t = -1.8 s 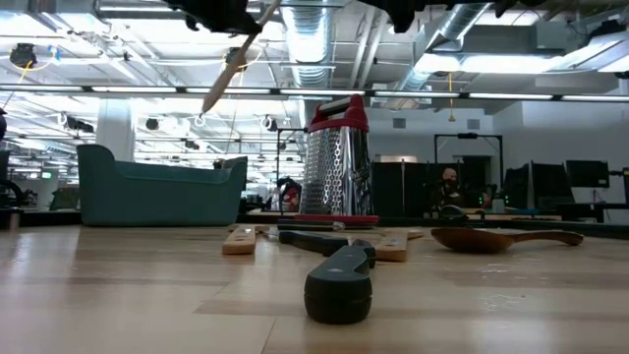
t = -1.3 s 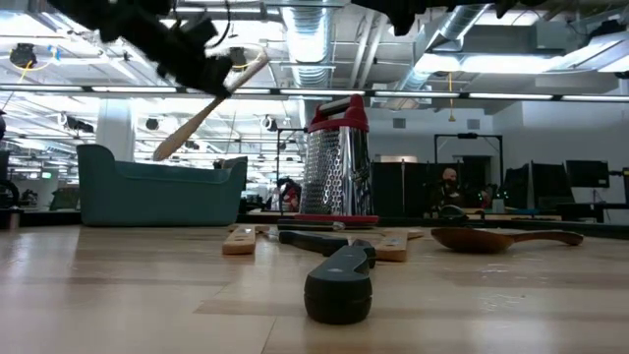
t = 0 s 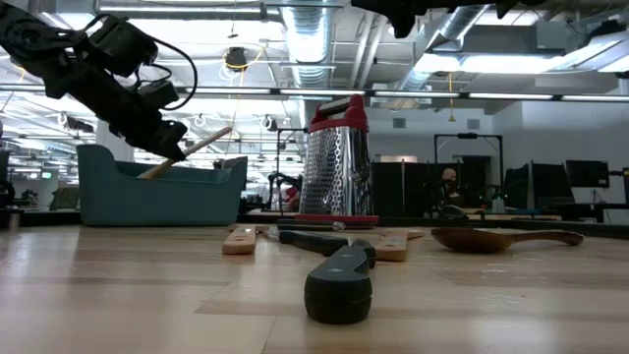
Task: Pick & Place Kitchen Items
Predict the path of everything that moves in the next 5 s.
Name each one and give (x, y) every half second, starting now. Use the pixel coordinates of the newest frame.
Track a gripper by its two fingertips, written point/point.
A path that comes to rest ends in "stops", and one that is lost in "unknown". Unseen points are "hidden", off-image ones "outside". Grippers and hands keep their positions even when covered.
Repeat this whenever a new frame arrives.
light wooden spoon: (175, 160) (181, 167) (186, 174) (191, 180) stops
robot's left gripper: (178, 156)/(182, 158) (179, 156)/(187, 159) (205, 125)/(216, 124) (240, 92)/(233, 84) (259, 113)/(249, 105) (241, 31)/(231, 14) outside outside outside outside outside
robot's right gripper: outside outside outside outside/(353, 3) (352, 31)/(355, 44) (322, 147)/(329, 150) (313, 200)/(323, 200) (316, 226)/(325, 225) (318, 220)/(321, 220) (316, 56)/(319, 61) outside

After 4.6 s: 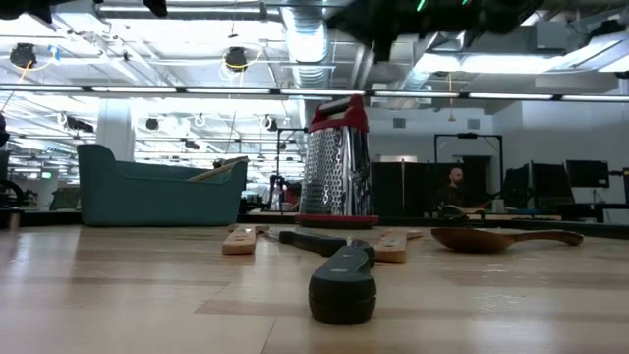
robot's right gripper: (329, 12)/(330, 18) outside outside outside outside outside outside outside outside outside outside

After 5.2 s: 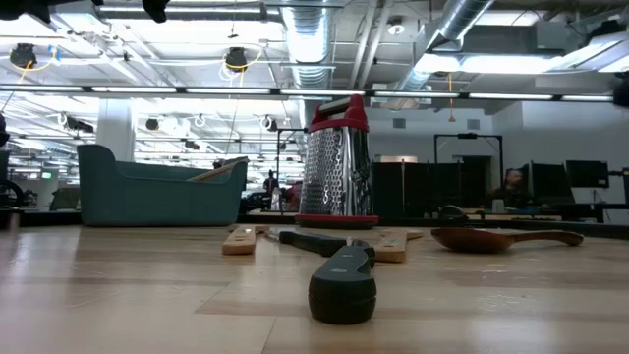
robot's right gripper: outside (448, 84)/(455, 96) (456, 175)/(483, 176) (453, 220)/(484, 216) (463, 231)/(495, 226) (468, 239)/(496, 236) (475, 239)/(488, 238) (452, 204)/(463, 204) (395, 28)/(399, 44) outside outside

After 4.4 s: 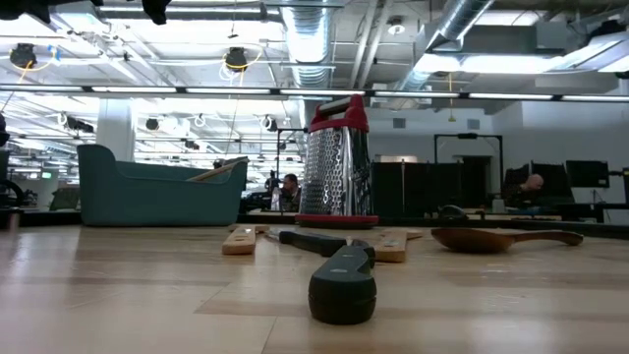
robot's right gripper: outside outside outside (423, 48)/(434, 47) (414, 51)/(424, 50) outside outside outside outside outside outside

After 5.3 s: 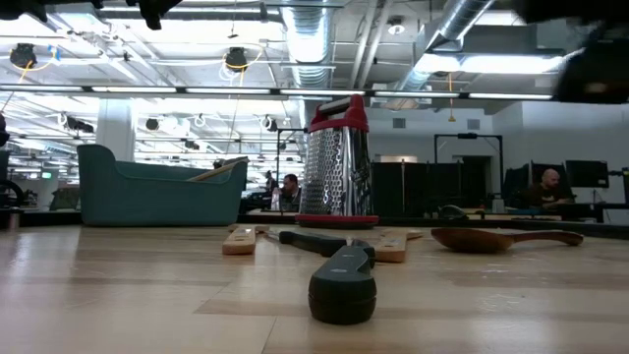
dark wooden spoon: (503, 239) (511, 239) (518, 240) (524, 240) hidden hidden hidden (338, 2) (321, 6) (313, 8) (312, 7)
robot's left gripper: outside outside outside outside outside outside outside (233, 1)/outside (271, 29)/(270, 8) (297, 32)/(296, 10) (322, 32)/(322, 7)
robot's right gripper: outside (527, 147)/(485, 160) (535, 252)/(496, 239) (521, 249)/(515, 247) (426, 88)/(424, 92) outside outside outside outside outside outside

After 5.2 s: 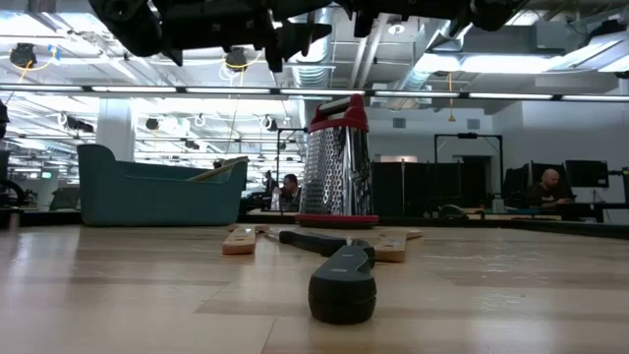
dark wooden spoon: (312, 7) (311, 5) (310, 4) (299, 9) (251, 42) (205, 108) (190, 144) (181, 165) (175, 174) (169, 183) (167, 187)
robot's left gripper: (329, 29)/(330, 4) (330, 22)/(330, 13) (330, 20)/(330, 14) (326, 24)/(326, 20) (239, 76)/(242, 74) (194, 142)/(198, 142) (172, 172)/(176, 172) (171, 177)/(173, 177) (170, 178)/(172, 179) (161, 185)/(163, 186) (161, 186)/(163, 186)

